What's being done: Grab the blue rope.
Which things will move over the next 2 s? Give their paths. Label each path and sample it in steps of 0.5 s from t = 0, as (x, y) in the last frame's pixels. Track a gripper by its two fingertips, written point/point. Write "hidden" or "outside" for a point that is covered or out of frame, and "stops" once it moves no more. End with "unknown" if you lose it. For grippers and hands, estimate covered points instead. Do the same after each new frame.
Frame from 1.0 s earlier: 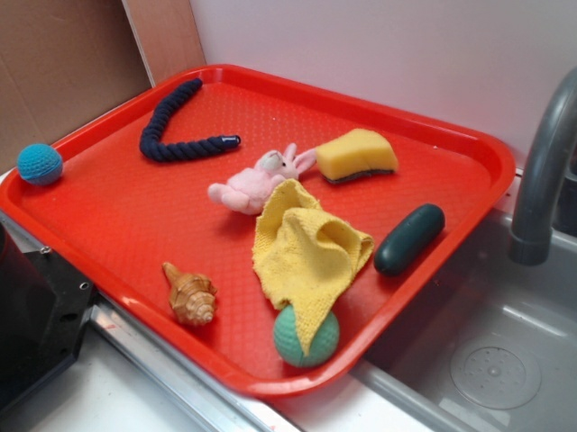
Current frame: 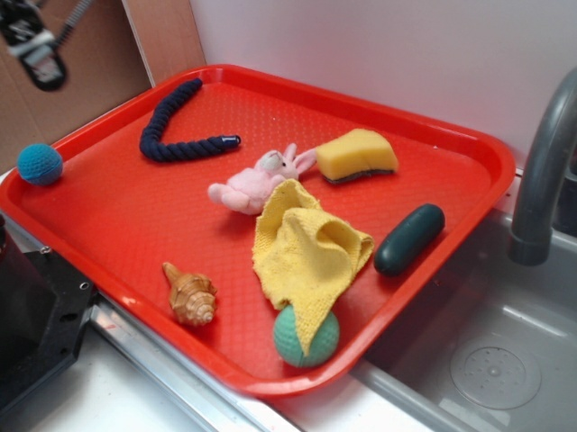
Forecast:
robot's right gripper: (63, 63)/(73, 85) (145, 103)/(150, 135) (179, 142)/(183, 174) (193, 153)/(197, 172) (177, 151)/(182, 163)

